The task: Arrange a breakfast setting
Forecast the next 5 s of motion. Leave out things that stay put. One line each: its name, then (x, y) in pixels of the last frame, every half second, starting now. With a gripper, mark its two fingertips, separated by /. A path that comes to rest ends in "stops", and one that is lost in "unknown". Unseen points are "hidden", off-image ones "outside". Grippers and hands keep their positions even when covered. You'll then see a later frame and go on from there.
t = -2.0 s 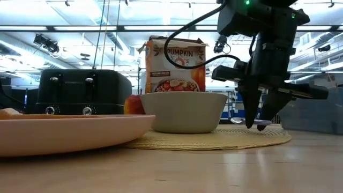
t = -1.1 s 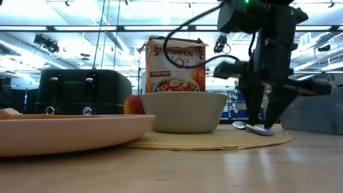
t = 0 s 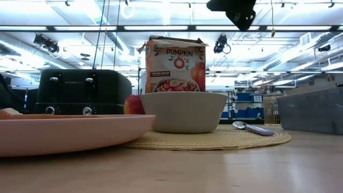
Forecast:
amber drinking glass: hidden hidden hidden hidden hidden (108, 24) (118, 21) (121, 20) (134, 19) (159, 18) (182, 46)
robot's right gripper: outside/(207, 7) outside outside outside outside outside outside/(118, 23) outside/(105, 32) (101, 4)/(106, 30) outside/(136, 21) (185, 62)/(190, 70)

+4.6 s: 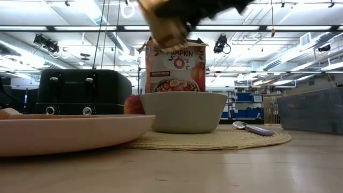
amber drinking glass: (163, 18) (187, 53) (201, 74) (201, 75) (203, 80) (199, 94) stops
robot's right gripper: (151, 8)/(149, 29) (189, 72)/(195, 78) (192, 89)/(192, 96) (195, 85)/(187, 91) (200, 90)/(189, 94) (195, 103)/(186, 107) (197, 104)/(187, 108) (197, 106)/(187, 111) (203, 108)/(194, 112) (207, 109)/(200, 112) (227, 93)/(220, 96)

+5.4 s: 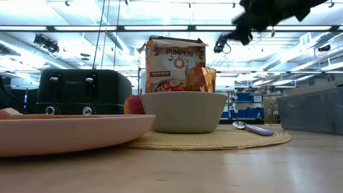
robot's left gripper: outside outside outside outside (101, 8)/(100, 7) (87, 34)/(85, 32) (87, 46)/(85, 45) (88, 48)/(86, 47) (88, 44)/(87, 43) stops
robot's right gripper: (230, 26)/(223, 40) outside outside outside outside/(264, 7) (273, 18)/(265, 29) (273, 29)/(266, 38) (269, 45)/(264, 52) (269, 43)/(264, 50) stops

